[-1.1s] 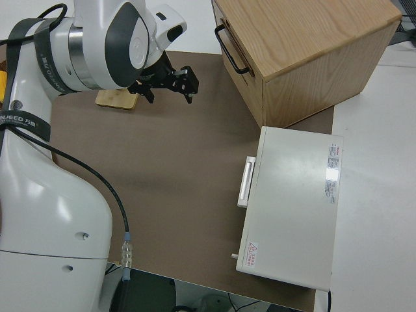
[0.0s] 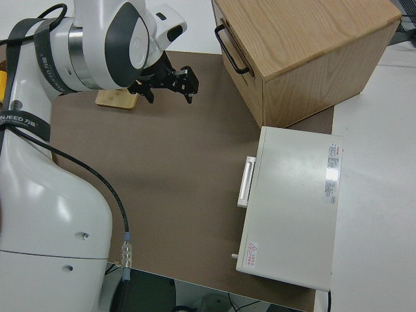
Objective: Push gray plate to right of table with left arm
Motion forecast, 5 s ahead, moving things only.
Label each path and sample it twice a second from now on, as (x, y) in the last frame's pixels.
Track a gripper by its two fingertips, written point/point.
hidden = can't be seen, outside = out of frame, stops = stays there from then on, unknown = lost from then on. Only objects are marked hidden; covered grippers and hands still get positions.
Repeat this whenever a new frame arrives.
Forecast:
gray plate: hidden hidden hidden hidden hidden hidden hidden hidden (49, 171) (73, 175) (105, 181)
left gripper: outside outside outside outside outside outside outside outside (33, 164)/(32, 169) (56, 169)/(56, 175) (88, 175)/(87, 180)

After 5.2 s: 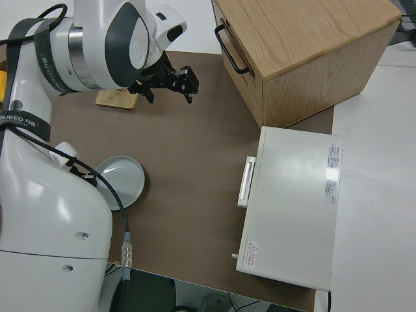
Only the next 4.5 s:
gray plate: (118, 183) (131, 185) (145, 188) (155, 190) stops
left gripper: (100, 177)/(99, 183) (114, 178)/(113, 184) (127, 180)/(126, 186) (130, 176)/(129, 182) (89, 152)/(88, 158) (48, 128)/(48, 134) outside outside outside outside

